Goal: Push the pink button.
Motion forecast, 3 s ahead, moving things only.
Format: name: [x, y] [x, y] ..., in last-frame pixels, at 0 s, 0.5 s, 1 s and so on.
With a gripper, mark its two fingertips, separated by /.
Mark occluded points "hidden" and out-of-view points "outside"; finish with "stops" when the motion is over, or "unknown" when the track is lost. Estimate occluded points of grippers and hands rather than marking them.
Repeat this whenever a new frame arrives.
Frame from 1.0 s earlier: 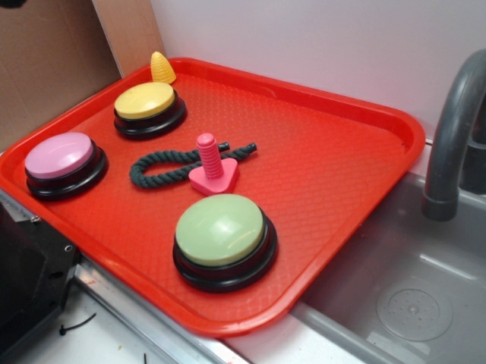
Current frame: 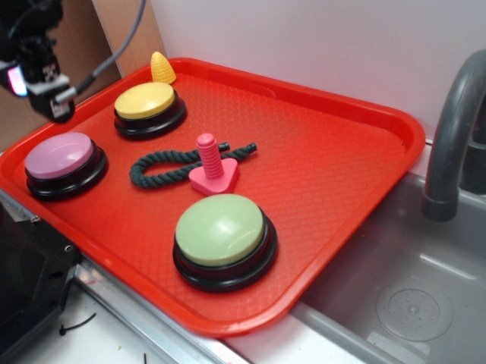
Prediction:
robot's right gripper: [31, 96]/[64, 116] [43, 136]/[69, 159] [44, 139]/[69, 161] [48, 137]/[73, 160] [40, 121]/[68, 143] [36, 106]/[65, 128] [31, 95]/[61, 117]

